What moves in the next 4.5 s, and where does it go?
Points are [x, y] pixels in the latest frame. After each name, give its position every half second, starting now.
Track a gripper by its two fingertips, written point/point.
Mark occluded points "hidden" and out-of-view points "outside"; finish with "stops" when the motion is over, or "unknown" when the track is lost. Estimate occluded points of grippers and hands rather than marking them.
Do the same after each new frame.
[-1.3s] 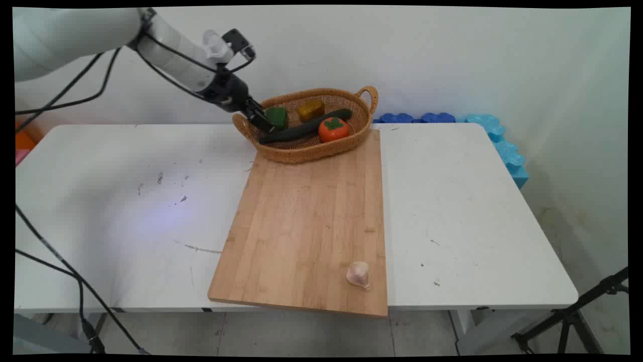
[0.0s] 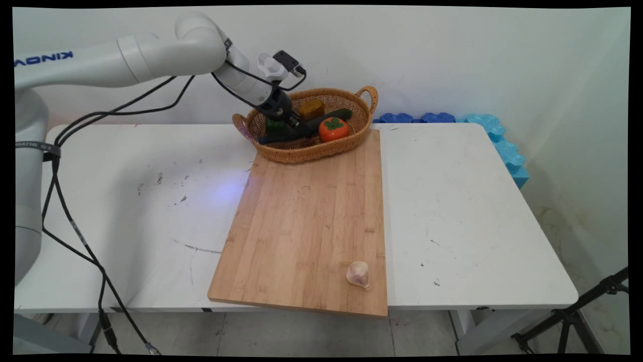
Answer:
dark green cucumber: [306, 128] [306, 128] [306, 128] [304, 120] [302, 112] [298, 108] [295, 113] [295, 128] [298, 148] [302, 166]
black robot gripper: [300, 129]/[301, 121] [309, 137]/[305, 126] [308, 136]/[304, 126] [306, 127]/[302, 118] [302, 119]/[300, 110] [294, 116]/[295, 107] [288, 122]/[292, 112] [286, 137]/[292, 125] [290, 157]/[295, 145] [295, 174]/[299, 162]

